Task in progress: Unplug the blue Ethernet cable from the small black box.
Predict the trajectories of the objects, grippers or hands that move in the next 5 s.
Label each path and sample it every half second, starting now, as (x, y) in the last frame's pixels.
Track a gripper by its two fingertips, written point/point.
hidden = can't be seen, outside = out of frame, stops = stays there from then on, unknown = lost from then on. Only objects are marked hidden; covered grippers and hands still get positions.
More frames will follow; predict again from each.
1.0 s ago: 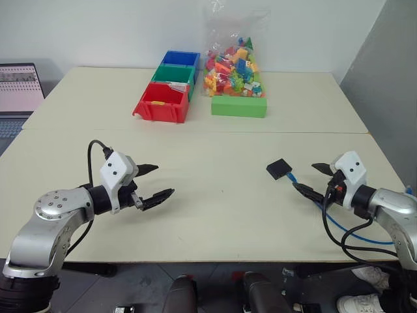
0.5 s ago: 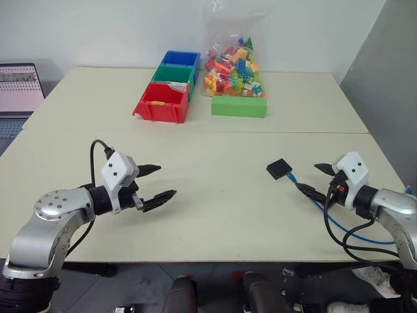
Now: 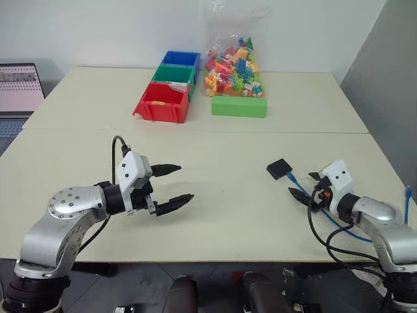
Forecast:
small black box: (279, 169) (276, 168) (264, 170) (218, 171) (203, 172) (199, 172) (200, 176) (201, 188) (202, 194) (199, 195) (199, 196)
blue Ethernet cable: (357, 234) (353, 232) (345, 226) (311, 198) (299, 191) (296, 191) (295, 193) (298, 196) (296, 199) stops
left gripper: (182, 168)/(194, 195) (197, 176)/(206, 207) (195, 177)/(205, 205) (196, 169)/(205, 187) (198, 171)/(205, 184) (202, 171)/(206, 180) (204, 176)/(207, 183) (206, 187)/(208, 195) (206, 192)/(207, 202) (203, 193)/(204, 203) (203, 194)/(203, 204)
right gripper: (308, 173)/(288, 188) (293, 173)/(281, 181) (277, 171)/(274, 174) (231, 161)/(231, 168) (216, 160)/(216, 167) (212, 159)/(214, 167) (213, 163)/(214, 174) (218, 175)/(217, 193) (218, 181)/(216, 192) (219, 183)/(217, 194) (214, 185)/(212, 196)

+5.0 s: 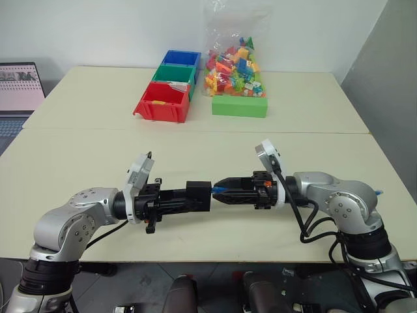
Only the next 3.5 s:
small black box: (199, 196) (199, 196) (199, 196) (186, 189) (183, 183) (180, 168) (148, 147) (147, 153)
blue Ethernet cable: (295, 200) (295, 201) (295, 202) (300, 204) (300, 192) stops
left gripper: (203, 194)/(203, 204) (203, 194)/(203, 204) (203, 194)/(203, 205) (190, 187)/(192, 196) (185, 182)/(189, 190) (182, 166)/(186, 173) (147, 143)/(154, 149) (146, 150)/(156, 156)
right gripper: (214, 185)/(212, 196) (213, 186)/(212, 192) (214, 187)/(212, 192) (225, 176)/(224, 180) (232, 141)/(230, 144) (238, 120)/(226, 127) (213, 142)/(202, 164) (215, 145)/(203, 166)

